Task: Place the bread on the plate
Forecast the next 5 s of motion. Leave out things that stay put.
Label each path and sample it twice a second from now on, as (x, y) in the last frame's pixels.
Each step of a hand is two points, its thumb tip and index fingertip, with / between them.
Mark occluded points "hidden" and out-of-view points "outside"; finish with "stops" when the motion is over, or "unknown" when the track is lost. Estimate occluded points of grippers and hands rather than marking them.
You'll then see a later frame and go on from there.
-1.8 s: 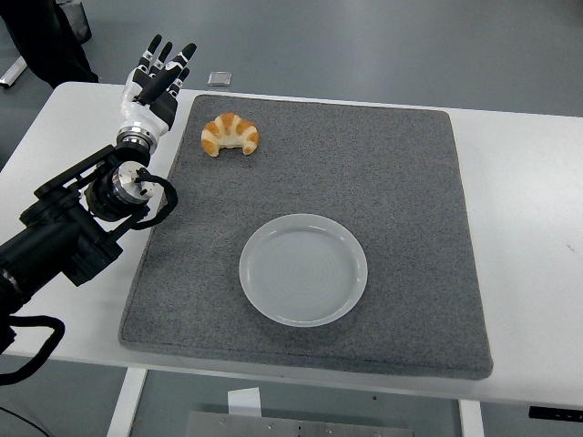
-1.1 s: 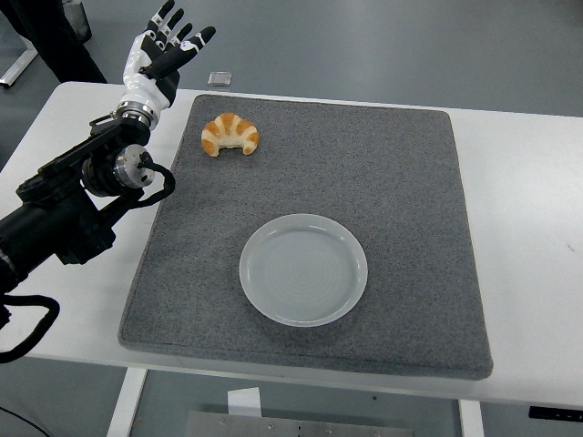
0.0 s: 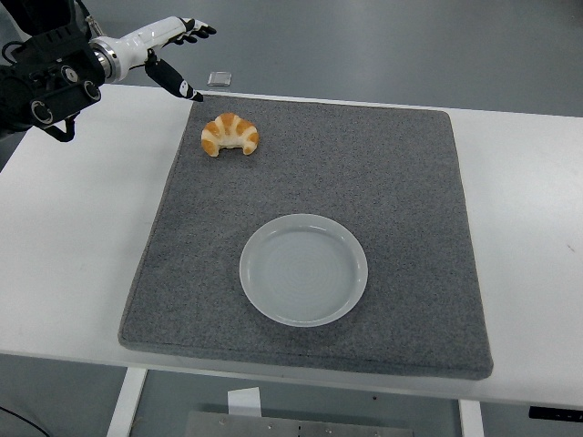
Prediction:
golden croissant: (230, 134) (230, 134) (230, 134) (230, 134) (230, 134) (230, 134) (230, 135) (229, 136) (228, 133) (240, 106) (263, 42)
black and white robot hand: (201, 99)/(215, 32) (194, 125)/(207, 68) (224, 140)/(233, 87) (239, 149)/(245, 98) (240, 152)/(247, 105) (239, 153)/(246, 111) (237, 154)/(244, 117) (233, 151)/(241, 120) (233, 147)/(240, 117) (245, 120)/(253, 90) (273, 53)/(280, 33)

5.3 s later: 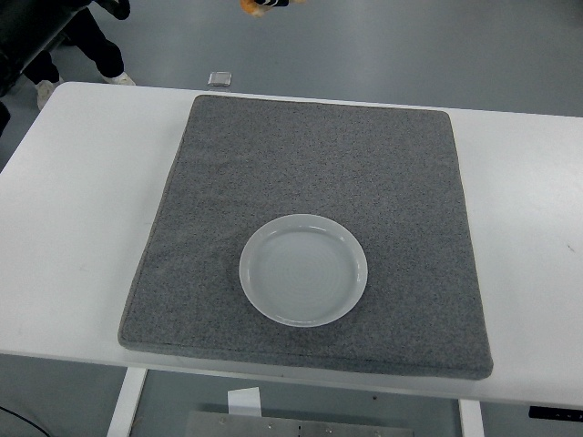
golden croissant: (272, 0) (364, 0) (396, 50) (378, 134) (346, 199) (311, 227) (287, 252) (282, 263) (286, 265) (292, 265) (293, 262)
black and white robot hand: (287, 3)/(293, 0) (377, 1)/(395, 0) (399, 68)/(436, 46) (369, 156)/(417, 133) (333, 217)/(378, 207) (301, 243)/(342, 237) (278, 266)/(316, 262) (273, 277)/(310, 272) (277, 278)/(313, 274) (283, 278)/(319, 273) (284, 276)/(321, 268)

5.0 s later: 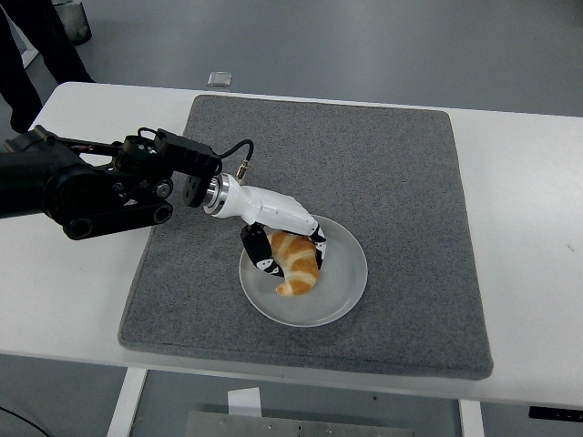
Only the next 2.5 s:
black and white robot hand: (284, 276)/(319, 269) (286, 276)/(359, 238) (330, 213)/(387, 144) (334, 111)/(347, 48) (278, 18)/(243, 0) (225, 0)/(180, 0)

